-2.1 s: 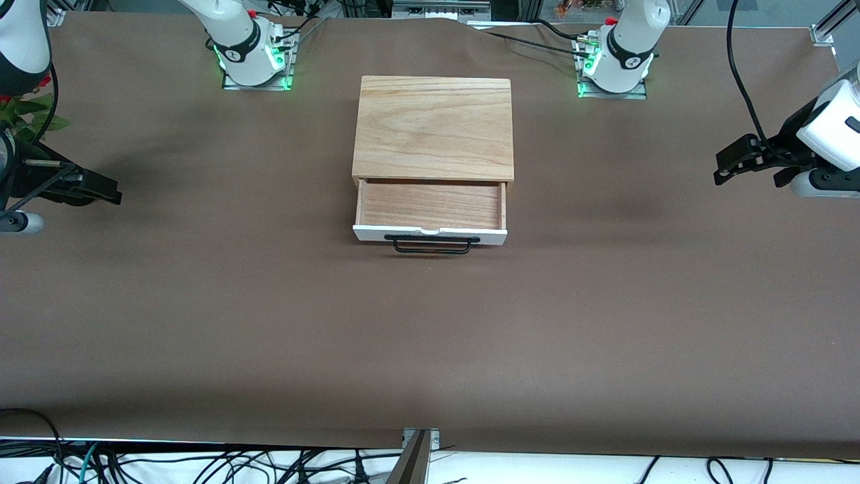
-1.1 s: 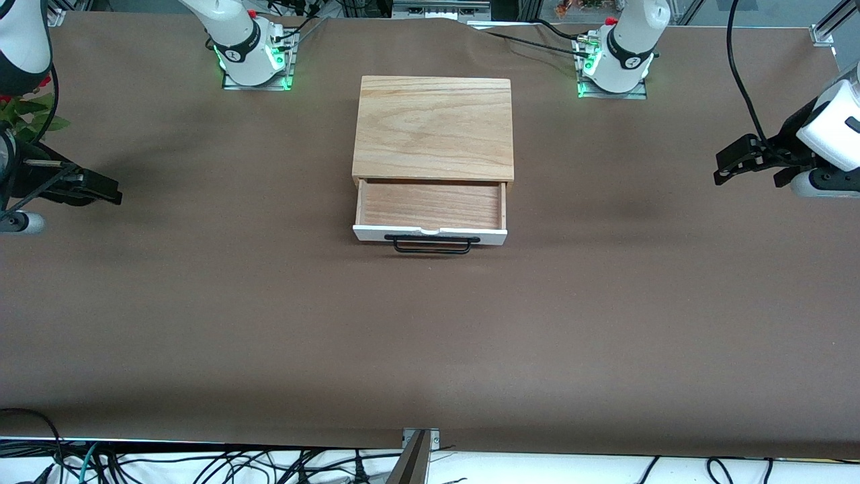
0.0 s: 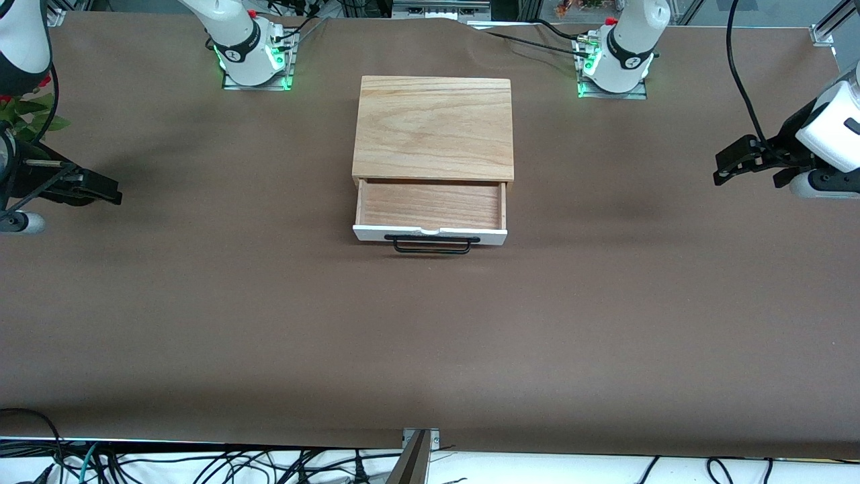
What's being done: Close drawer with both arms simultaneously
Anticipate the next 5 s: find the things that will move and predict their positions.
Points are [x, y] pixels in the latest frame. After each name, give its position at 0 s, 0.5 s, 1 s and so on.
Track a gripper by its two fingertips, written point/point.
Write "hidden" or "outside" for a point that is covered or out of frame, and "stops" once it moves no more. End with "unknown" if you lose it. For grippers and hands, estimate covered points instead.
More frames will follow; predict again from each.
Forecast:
robot's left gripper: [716, 180]/[771, 182] [716, 180]/[771, 182] [714, 182]/[769, 183] [677, 191]/[730, 196] [617, 219]/[667, 230] [550, 252]/[592, 263] [499, 267]/[537, 277] [480, 258]/[515, 262] [467, 240]/[501, 242] [467, 238]/[501, 239] [466, 234]/[500, 234]
robot's right gripper: [66, 199]/[119, 201] [66, 199]/[119, 201] [65, 201]/[117, 203] [70, 203]/[121, 204] [114, 221]/[160, 220] [193, 252]/[235, 245] [278, 272]/[317, 262] [326, 262]/[363, 251] [345, 255]/[380, 242] [356, 250]/[390, 237] [366, 244]/[400, 230]

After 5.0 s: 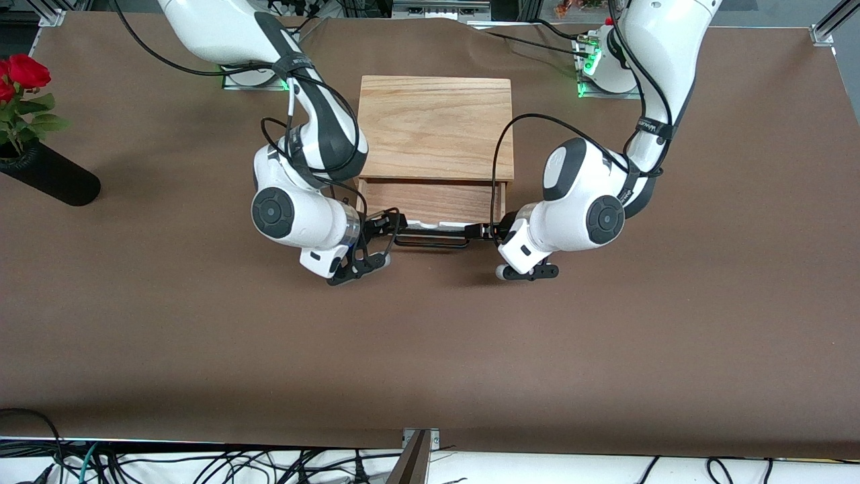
white-fronted wooden drawer with black handle: [431, 187] [431, 176] [431, 166] [432, 152] stops
robot's left gripper: [466, 234]/[500, 234] [465, 222]/[500, 223] [465, 213]/[499, 213] [466, 195]/[501, 197] [465, 190]/[500, 192] [466, 189]/[501, 191] [468, 191]/[502, 193] [484, 211]/[518, 210] [534, 222]/[571, 222] [590, 196]/[633, 198] [643, 175]/[691, 171]
robot's right gripper: [366, 244]/[401, 229] [372, 232]/[406, 217] [373, 221]/[406, 206] [371, 204]/[403, 189] [370, 199]/[402, 183] [371, 196]/[403, 181] [379, 197]/[410, 182] [385, 209]/[416, 193] [372, 238]/[405, 223] [328, 268]/[363, 256] [276, 286]/[314, 278]

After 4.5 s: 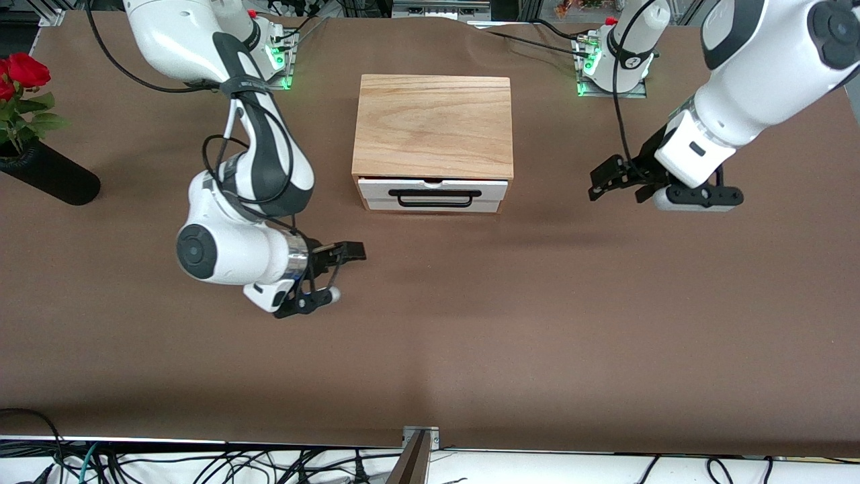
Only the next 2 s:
robot's left gripper: [591, 196]/[634, 197] [644, 174]/[692, 171] [702, 175]/[751, 165] [706, 181]/[754, 170] [720, 182]/[767, 170]
robot's right gripper: [327, 268]/[362, 256] [276, 286]/[314, 278] [207, 297]/[249, 293] [105, 277]/[160, 274] [52, 221]/[113, 218]

